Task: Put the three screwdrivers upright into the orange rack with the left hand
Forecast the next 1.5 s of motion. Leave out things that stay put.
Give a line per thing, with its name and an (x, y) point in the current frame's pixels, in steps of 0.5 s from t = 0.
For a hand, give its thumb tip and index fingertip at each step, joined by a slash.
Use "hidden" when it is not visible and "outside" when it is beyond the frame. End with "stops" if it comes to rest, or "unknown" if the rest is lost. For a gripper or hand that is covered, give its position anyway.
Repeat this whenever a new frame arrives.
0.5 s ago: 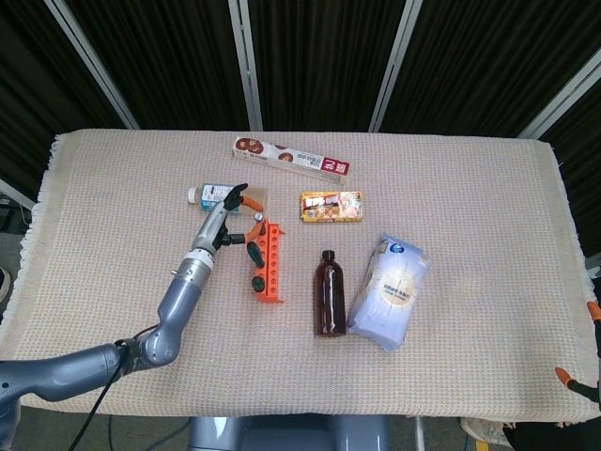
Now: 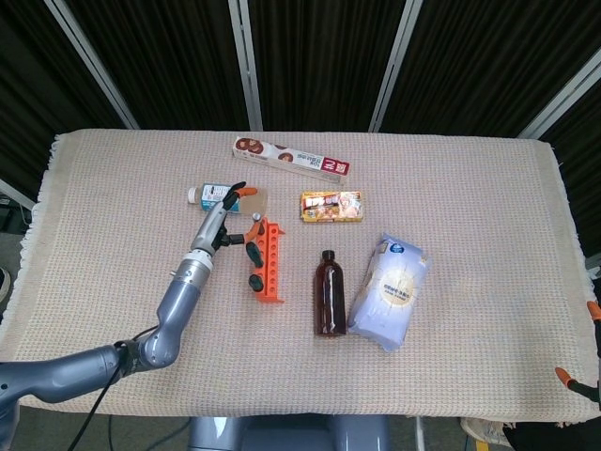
left robot hand: (260, 222)/(256, 190) (259, 223)/(248, 178) (253, 217)/(237, 164) (184, 218)/(171, 164)
right robot hand: (556, 368)/(589, 302) (555, 368)/(588, 302) (554, 366)/(587, 300) (550, 358)/(580, 291)

